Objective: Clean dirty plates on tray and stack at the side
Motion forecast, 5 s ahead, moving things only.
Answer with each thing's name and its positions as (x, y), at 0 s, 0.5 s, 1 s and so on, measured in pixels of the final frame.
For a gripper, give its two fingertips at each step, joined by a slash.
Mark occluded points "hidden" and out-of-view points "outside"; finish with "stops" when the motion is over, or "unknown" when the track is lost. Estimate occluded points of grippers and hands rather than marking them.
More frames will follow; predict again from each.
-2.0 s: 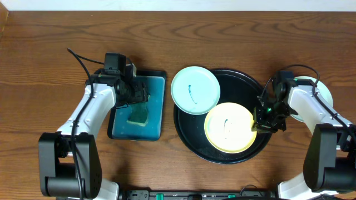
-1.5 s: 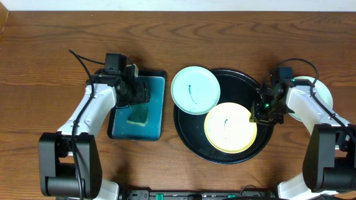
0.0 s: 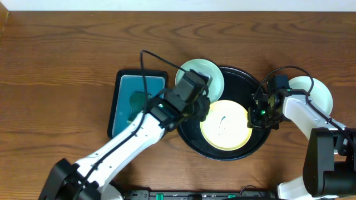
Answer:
green and yellow sponge: (138, 107) (138, 107) (139, 111) (139, 111) (139, 111) (139, 111) (140, 111) (140, 110) (140, 108) (140, 105) (140, 95)
robot's left gripper: (202, 101)/(209, 104) (202, 100)/(208, 102) (140, 91)/(158, 92) (123, 105)/(140, 101) (129, 107)/(143, 104) (135, 109)/(146, 107) (130, 106)/(143, 103) (133, 109)/(145, 107) (140, 108)/(141, 108) (138, 102)/(140, 102) (137, 95)/(139, 95)

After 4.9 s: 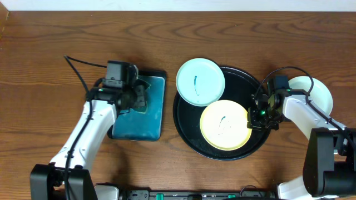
green and yellow sponge: (140, 96) (140, 91) (139, 88) (139, 88) (139, 88) (139, 88) (139, 89) (137, 90) (139, 98) (139, 101) (139, 102)
robot's left gripper: (139, 96)/(140, 96) (138, 91)/(140, 91) (137, 89)/(137, 89) (137, 89)/(138, 89) (137, 89)/(138, 89) (137, 89)/(138, 89) (137, 89)/(138, 89) (134, 90)/(135, 89) (137, 99)/(138, 99) stops

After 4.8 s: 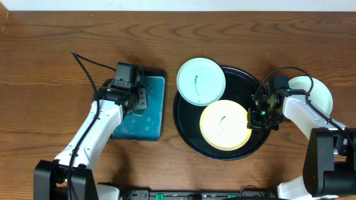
green and yellow sponge: (139, 102) (139, 102) (139, 102) (139, 104) (146, 106) (176, 108) (187, 115) (198, 122) (209, 126) (217, 119) (209, 119)
yellow plate: (226, 125) (226, 125) (226, 125) (226, 125) (223, 125) (214, 128) stops
mint plate with blue mark: (201, 82) (201, 82) (201, 82) (201, 82) (207, 78) (217, 76) stops
robot's left gripper: (135, 99)/(137, 99) (135, 99)/(137, 99) (135, 99)/(137, 99) (135, 101)/(136, 101) (143, 105)/(144, 105) (176, 105)/(178, 105) (213, 116)/(214, 117) (213, 129)/(215, 129) (207, 123)/(208, 124) (218, 121)/(220, 121) (208, 123)/(210, 123)
robot's right gripper: (249, 127)/(249, 127) (249, 127)/(249, 127) (249, 127)/(249, 127) (249, 127)/(249, 127) (246, 130)/(246, 130) (237, 132)/(237, 132) stops

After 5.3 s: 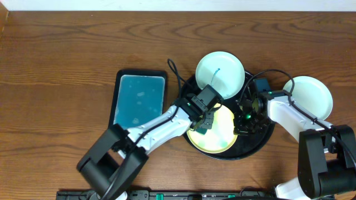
green and yellow sponge: (205, 120) (188, 110) (158, 98) (147, 98) (145, 103) (144, 108) stops
robot's left gripper: (202, 118)/(203, 118) (190, 108)/(191, 108) (152, 94)/(154, 94) (142, 100)/(144, 100) (136, 104)/(151, 102) (136, 96)/(149, 95) (140, 96)/(148, 95) (143, 96)/(144, 96) (132, 102)/(145, 100) (139, 109)/(147, 108) (144, 111)/(145, 110)

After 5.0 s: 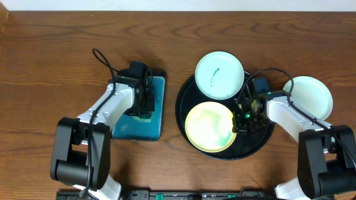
yellow plate: (211, 127) (211, 127) (211, 127) (211, 127) (211, 127) (210, 127) (210, 123) (224, 115) (238, 108) (240, 104) (238, 97)
robot's left gripper: (144, 111)/(145, 110) (140, 106)/(141, 106) (136, 99)/(147, 98) (140, 101)/(146, 101) (142, 100)/(143, 100) (134, 107)/(147, 106) stops
robot's right gripper: (234, 131)/(234, 131) (234, 131)/(234, 131) (234, 131)/(234, 131) (234, 131)/(234, 131) (234, 131)/(234, 131) (233, 131)/(233, 131) (230, 125)/(230, 125) (249, 112)/(249, 112) (266, 107)/(266, 107) (266, 96)/(266, 96) (256, 90)/(256, 90)

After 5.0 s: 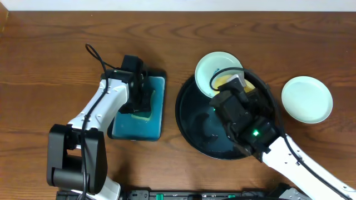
yellow plate: (238, 97) (238, 95) (238, 94) (238, 93) (239, 94) (258, 96) (288, 97) (311, 98) (307, 99) stops
robot's right gripper: (256, 90)/(256, 90) (252, 86)/(252, 86) (252, 85)/(252, 85) (252, 84)/(252, 84) (256, 86)/(256, 86) (285, 95)/(285, 95) (323, 107)/(323, 107) (329, 117)/(329, 117) (321, 100)/(331, 117) (287, 86)/(303, 97) (255, 69)/(274, 70)

